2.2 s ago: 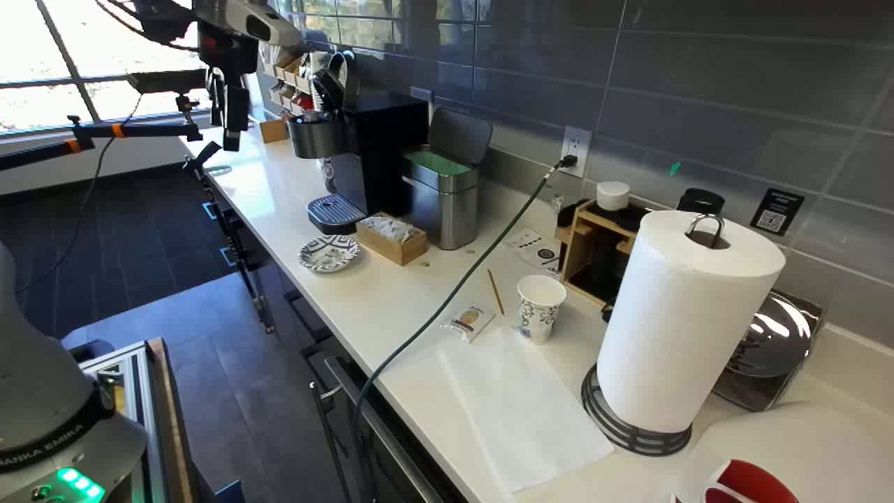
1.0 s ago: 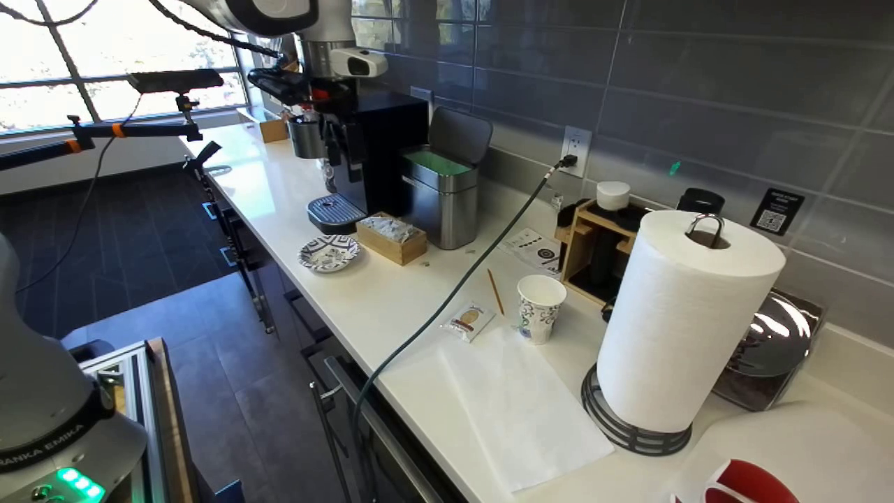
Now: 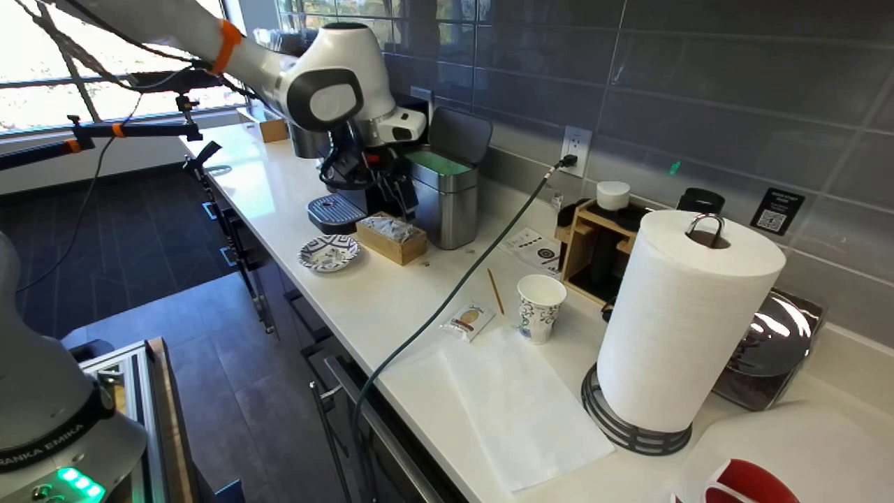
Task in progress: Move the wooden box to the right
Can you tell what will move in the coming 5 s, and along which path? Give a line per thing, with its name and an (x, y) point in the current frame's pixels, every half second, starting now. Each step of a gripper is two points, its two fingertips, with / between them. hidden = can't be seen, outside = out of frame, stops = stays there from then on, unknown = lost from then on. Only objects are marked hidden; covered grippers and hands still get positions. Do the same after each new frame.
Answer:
gripper: (411, 219)/(391, 202) (421, 252)/(402, 234) (429, 254)/(410, 237) (432, 255)/(411, 239) (432, 251)/(409, 237) (432, 252)/(408, 238) (429, 245)/(404, 232) (427, 253)/(402, 239) (427, 256)/(405, 243) (418, 249)/(408, 244) (414, 246)/(411, 245)

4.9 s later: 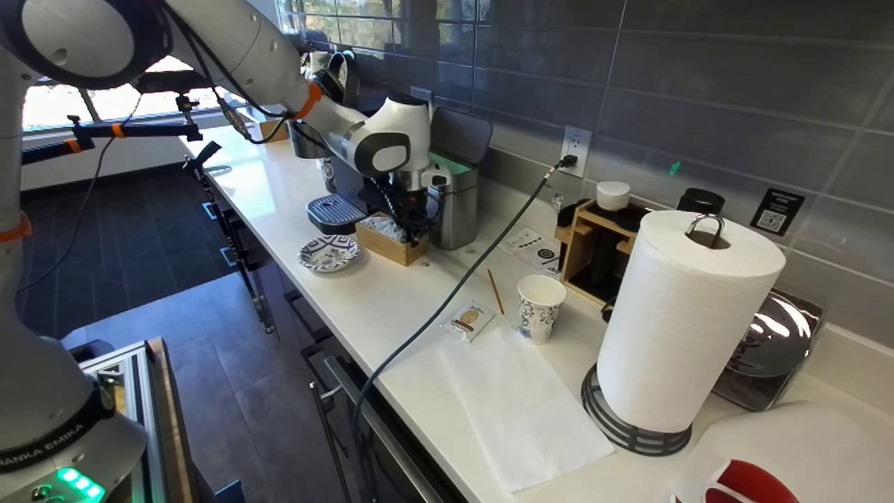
wooden box of packets: (393, 240) (393, 230) (383, 227) (366, 233) (359, 236) (377, 263) (389, 299) (398, 329) (413, 341) (430, 359) (471, 378)
gripper: (415, 246)/(412, 245) (413, 236)/(410, 234) (401, 235)/(399, 233) (366, 251)/(365, 248) (353, 254)/(353, 251) (367, 282)/(368, 278) (348, 327)/(352, 321) (340, 356)/(347, 349) (364, 362)/(370, 356) (378, 386)/(383, 379) (432, 410)/(436, 403)

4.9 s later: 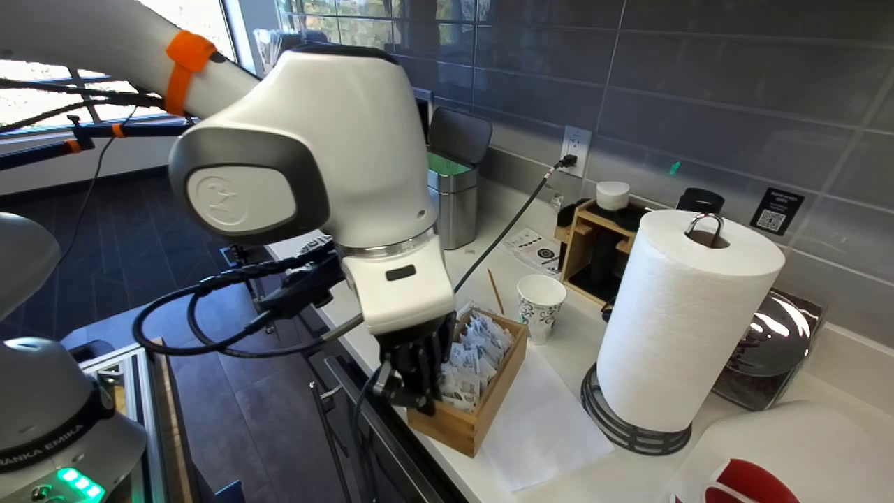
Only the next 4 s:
wooden box of packets: (469, 379) (484, 375) (496, 365) (499, 370) (502, 378) stops
gripper: (426, 411)/(430, 404) (458, 401)/(460, 395) (477, 392)/(479, 386) (478, 404)/(480, 397) (480, 412)/(482, 406) (487, 411)/(489, 405) (494, 415)/(498, 393) (493, 429)/(504, 377) (472, 413)/(487, 362)

